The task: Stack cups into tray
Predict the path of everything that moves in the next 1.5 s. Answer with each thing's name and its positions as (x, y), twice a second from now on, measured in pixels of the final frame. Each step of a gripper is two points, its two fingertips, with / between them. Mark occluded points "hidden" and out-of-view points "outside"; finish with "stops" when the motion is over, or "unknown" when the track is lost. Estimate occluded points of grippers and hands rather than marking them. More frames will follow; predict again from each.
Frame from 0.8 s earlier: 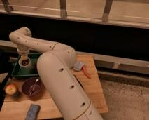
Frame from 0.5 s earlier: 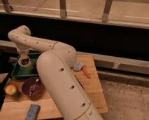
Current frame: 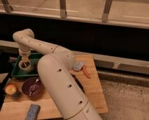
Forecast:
white cup with dark contents: (25, 66) (25, 67) (24, 69) (25, 69)
robot's right gripper: (26, 60)/(26, 60) (26, 63)/(26, 62) (25, 68)/(26, 60) (25, 68)/(26, 60)

